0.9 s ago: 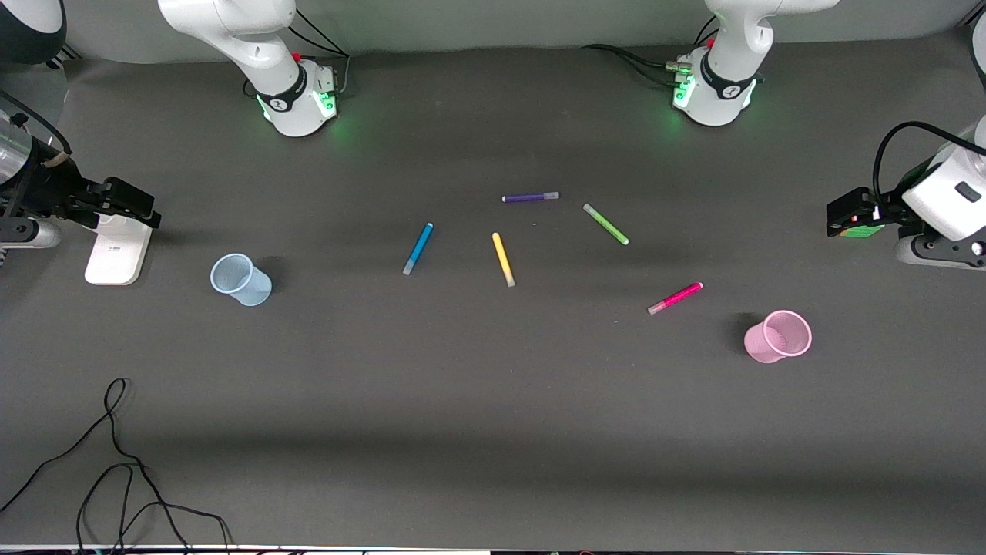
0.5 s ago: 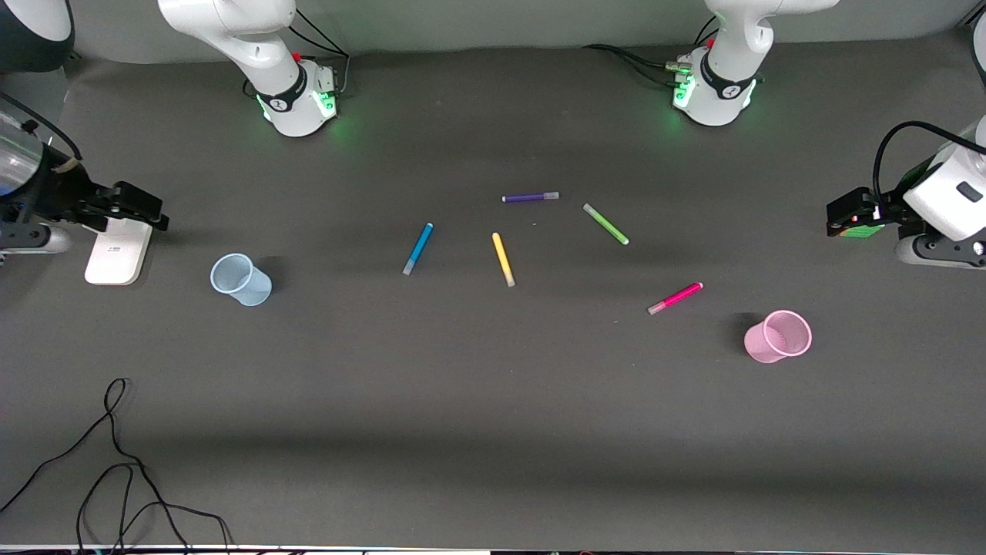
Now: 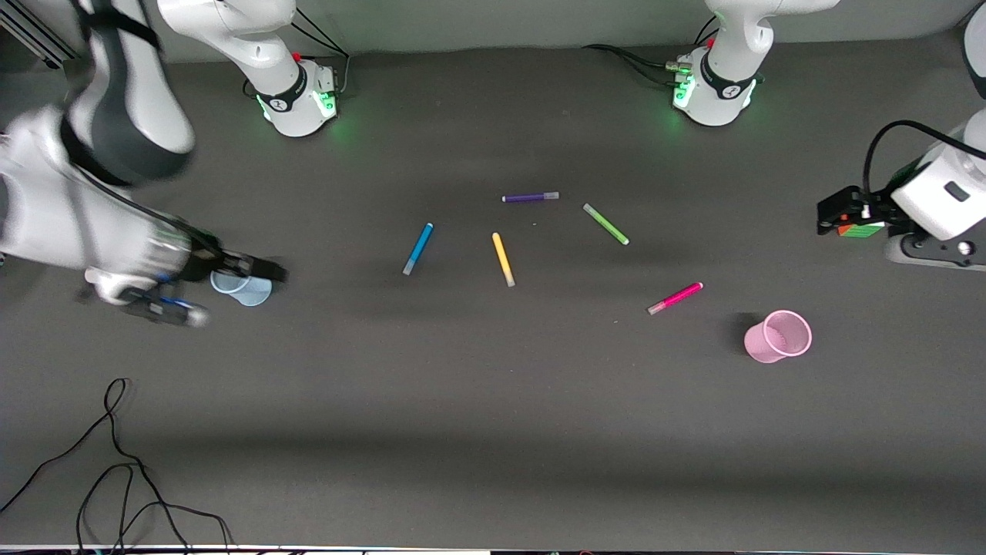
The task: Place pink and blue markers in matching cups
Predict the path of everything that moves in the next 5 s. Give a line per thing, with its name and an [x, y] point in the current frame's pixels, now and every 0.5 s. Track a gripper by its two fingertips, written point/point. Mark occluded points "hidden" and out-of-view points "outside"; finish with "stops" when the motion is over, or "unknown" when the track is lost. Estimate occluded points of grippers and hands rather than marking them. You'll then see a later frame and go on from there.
blue marker: [417, 248] [417, 248] [417, 248] [417, 248] [417, 252] [387, 279] [327, 291] [254, 289] [188, 286] [213, 281] [226, 285]
pink marker: [675, 298] [675, 298] [675, 298] [675, 298] [675, 298] [675, 298] [679, 299] [685, 301] [695, 303] [779, 295] [833, 306]
robot's left gripper: [821, 229]/[886, 235] [754, 211]/[813, 223] [738, 203]/[790, 232] [724, 212]/[763, 248] [699, 241]/[730, 274] [683, 264]/[711, 294] [680, 272]/[704, 299] [688, 285]/[695, 293] [706, 283]/[712, 289] [792, 261]/[800, 266] [828, 270]/[838, 272]
robot's right gripper: [238, 267]/[279, 274] [340, 274]/[376, 286] [379, 262]/[413, 273] [391, 257]/[423, 267] [408, 261]/[416, 263] [388, 288]/[394, 291] [272, 312]/[279, 316] [158, 298]/[165, 302] [169, 289]/[175, 292] [197, 283]/[204, 286] [204, 284]/[217, 289]

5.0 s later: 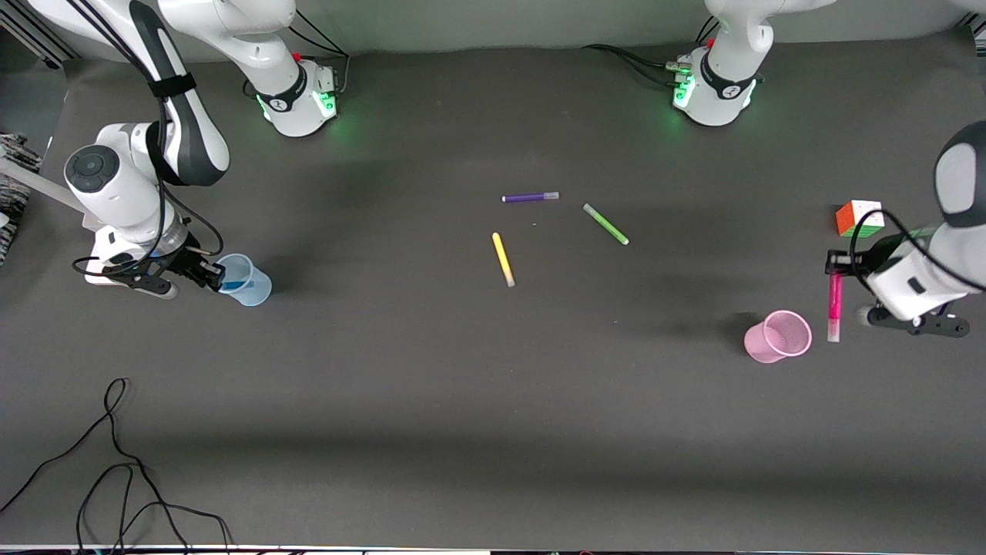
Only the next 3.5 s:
pink marker: [835, 305] [810, 315] [797, 320] [784, 325] stops
robot's left gripper: [828, 268]/[839, 270] [806, 283]/[815, 283] [786, 287]/[795, 287] [776, 287]/[802, 287] [807, 288]/[860, 287] [840, 275]/[900, 273] [838, 237]/[903, 237] [827, 227]/[891, 227]
robot's right gripper: [205, 285]/[216, 288] [177, 284]/[215, 297] [138, 285]/[179, 302] [102, 247]/[147, 261] [79, 219]/[129, 228] [69, 213]/[123, 220] [79, 213]/[134, 218] [89, 215]/[144, 219]

